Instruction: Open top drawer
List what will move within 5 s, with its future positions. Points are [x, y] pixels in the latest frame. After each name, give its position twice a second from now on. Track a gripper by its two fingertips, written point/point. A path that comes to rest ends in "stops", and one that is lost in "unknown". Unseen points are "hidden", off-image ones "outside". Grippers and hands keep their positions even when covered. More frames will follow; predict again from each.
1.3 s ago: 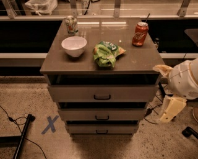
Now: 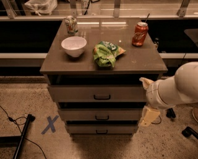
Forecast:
grey top drawer with black handle: [103, 86] [103, 86] [103, 86] [103, 86] [103, 86] [103, 86] [103, 88] [103, 90] [103, 93] stops
robot gripper with yellow fingers: [140, 79]/[142, 125] [136, 81]/[136, 125] [132, 81]/[131, 123] [129, 80]/[128, 120] [126, 80]/[125, 116] [122, 82]/[121, 110] [121, 85]/[120, 108] [121, 89]/[121, 111] [121, 89]/[123, 118] [122, 85]/[124, 121] [121, 88]/[124, 123]

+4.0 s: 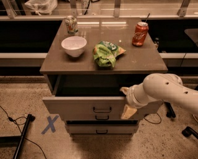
grey top drawer with black handle: [103, 93] [103, 93] [103, 93] [103, 93] [103, 96] [103, 100] stops
robot gripper with yellow fingers: [121, 89]/[123, 118] [122, 85]/[124, 121] [121, 88]/[124, 123] [119, 95]/[124, 122] [119, 101]/[124, 122] [120, 107]/[127, 127] [120, 100]/[131, 132] [120, 92]/[131, 126] [119, 91]/[125, 109] [119, 91]/[122, 98] [119, 96]/[121, 100]

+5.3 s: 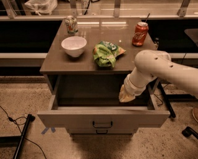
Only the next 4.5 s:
grey top drawer with black handle: [103, 101] [103, 101] [103, 102] [103, 105] [104, 107] [104, 109] stops
robot gripper with yellow fingers: [120, 99]/[121, 101] [120, 104]/[122, 107] [119, 111]/[121, 113] [120, 114]/[122, 117] [121, 118]/[124, 120] [123, 121]/[125, 124] [125, 124]/[127, 127] [126, 118]/[128, 122] [124, 110]/[127, 113] [124, 111]/[127, 114]

